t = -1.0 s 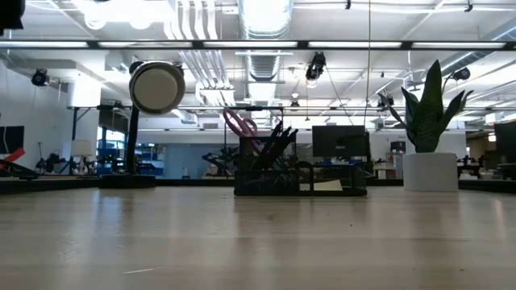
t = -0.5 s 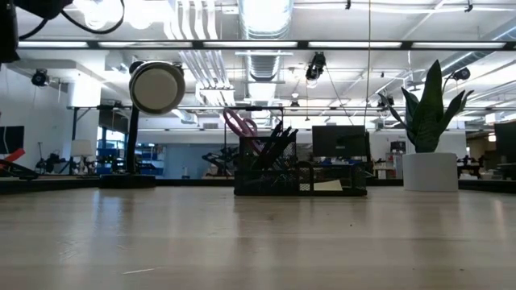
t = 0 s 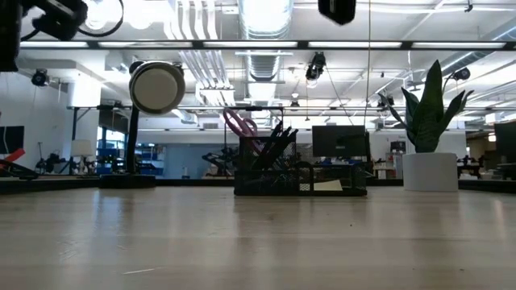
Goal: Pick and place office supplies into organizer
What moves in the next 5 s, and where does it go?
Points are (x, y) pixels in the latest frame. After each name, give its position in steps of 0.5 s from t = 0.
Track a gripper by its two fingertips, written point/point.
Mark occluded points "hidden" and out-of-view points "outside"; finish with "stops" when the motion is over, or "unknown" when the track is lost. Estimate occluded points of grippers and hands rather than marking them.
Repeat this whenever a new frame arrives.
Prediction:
robot's left gripper: outside outside (127, 16)/outside (130, 15)/outside (137, 34)/(123, 17) (147, 62)/(138, 50) (151, 68)/(143, 57) (152, 67)/(143, 55) (141, 62)/(130, 50) (135, 47)/(122, 34) outside
robot's right gripper: outside outside outside/(388, 9) (416, 23)/(408, 37) (414, 44)/(407, 56) (417, 57)/(408, 68) (422, 57)/(412, 69) (425, 58)/(414, 70) (410, 71)/(403, 82) (410, 71)/(403, 82) (421, 49)/(412, 61)

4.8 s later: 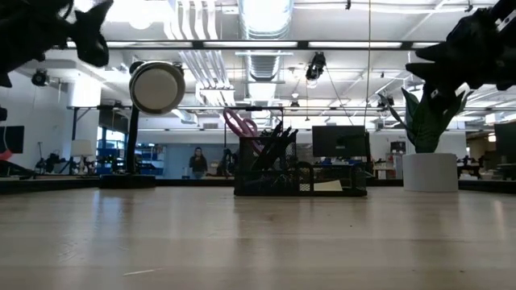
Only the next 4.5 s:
robot's left gripper: (116, 12)/outside outside (112, 28)/(92, 12) (113, 34)/(93, 17) (115, 40)/(96, 24) (117, 46)/(98, 31) stops
robot's right gripper: (414, 57)/(406, 68) (435, 41)/(422, 54) stops

